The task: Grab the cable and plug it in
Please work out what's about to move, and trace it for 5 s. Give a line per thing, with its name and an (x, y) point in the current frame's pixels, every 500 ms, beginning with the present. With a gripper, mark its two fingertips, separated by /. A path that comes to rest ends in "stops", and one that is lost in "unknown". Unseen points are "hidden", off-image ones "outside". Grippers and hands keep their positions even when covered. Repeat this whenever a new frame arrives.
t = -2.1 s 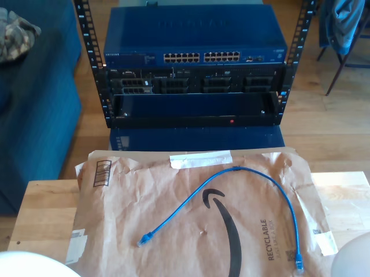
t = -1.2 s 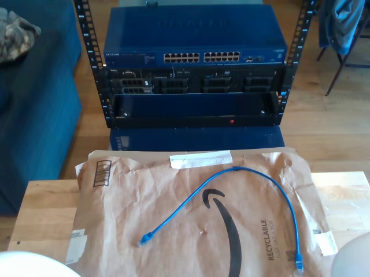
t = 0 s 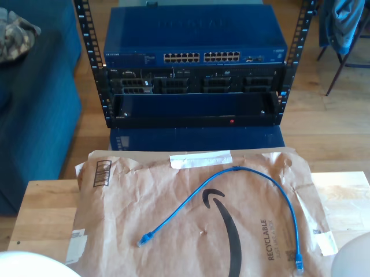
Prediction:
robot's left gripper: outside outside outside outside outside outside/(20, 242) outside/(27, 242) outside/(27, 243) outside/(29, 245) stops
robot's right gripper: outside outside outside outside (347, 179)/outside (187, 197)/(214, 227) (150, 217)/(175, 244) (149, 218)/(172, 245) (151, 217)/(173, 243) (159, 219)/(174, 238) (167, 223)/(168, 226)

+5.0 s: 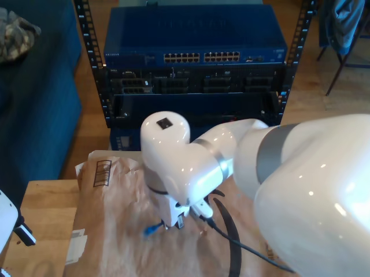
blue ethernet cable: (239, 203) (287, 203) (319, 205) (320, 193) (314, 180) (309, 169) (303, 160) (294, 150) (291, 143) (288, 137) (283, 131)
robot's left gripper: outside/(29, 246) (69, 237)/(84, 200) (155, 159)/(164, 123) (175, 108)/(183, 66) (195, 59)/(207, 8) (193, 35)/outside (184, 41)/(195, 0) (189, 40)/outside (196, 21)/outside (207, 25)/outside (213, 21)/outside
robot's right gripper: (167, 223)/(168, 226) (216, 184)/(217, 187) (272, 166)/(272, 169) (283, 142)/(283, 145) (289, 108)/(289, 111) (290, 96)/(290, 100) (292, 78)/(292, 82) (283, 67)/(283, 71) (280, 55)/(280, 59) (278, 49)/(278, 53) (271, 42)/(271, 45)

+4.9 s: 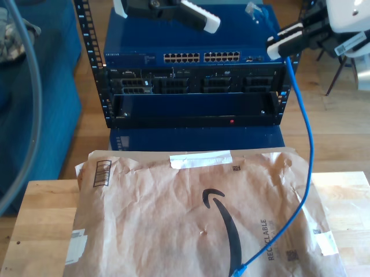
blue ethernet cable: (286, 133) (270, 122) (263, 115) (263, 114) (258, 116) (259, 115) (256, 119) (244, 141) (245, 138) (239, 127) (237, 127)
robot's left gripper: (213, 21)/outside (212, 21)/outside (212, 20)/outside (215, 19)/outside (219, 14)/outside (220, 9)/(222, 2) (219, 7)/(220, 3) (211, 32)/(211, 29) (188, 13)/(190, 12) outside outside
robot's right gripper: (275, 45)/(275, 48) (254, 31)/(254, 35) (244, 24)/(244, 27) (243, 23)/(243, 26) (236, 29)/(236, 32) (236, 28)/(236, 31) (236, 28)/(236, 31) outside/(268, 25) outside outside outside/(201, 20)

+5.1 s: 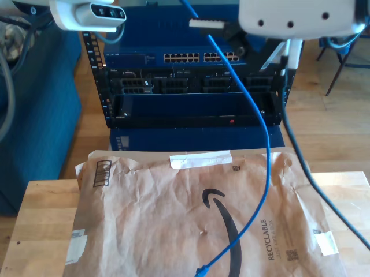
blue ethernet cable: (236, 128) (236, 130) (232, 128) (233, 128) (246, 127) (263, 126) (274, 131) (284, 138) (318, 163) (270, 172) (267, 171)
robot's left gripper: outside outside outside outside outside outside outside (103, 42)/(113, 52) (40, 170)/(44, 152) outside outside
robot's right gripper: outside/(199, 18) outside/(165, 26) outside/(161, 4) outside outside outside outside (214, 27)/(213, 31) (282, 58)/(281, 60) (285, 81)/(284, 83) (289, 101)/(289, 102)

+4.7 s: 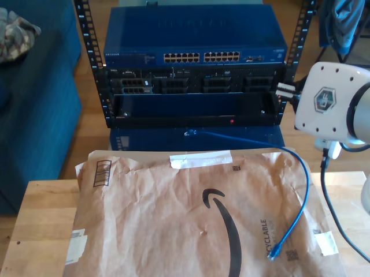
robot's right gripper: (285, 90)/(284, 92) (292, 107)/(292, 109) (291, 119)/(290, 122) (293, 119)/(288, 146) (298, 125)/(293, 154) (305, 127)/(299, 157) (298, 118)/(293, 149) (350, 143)/(350, 179) outside outside outside

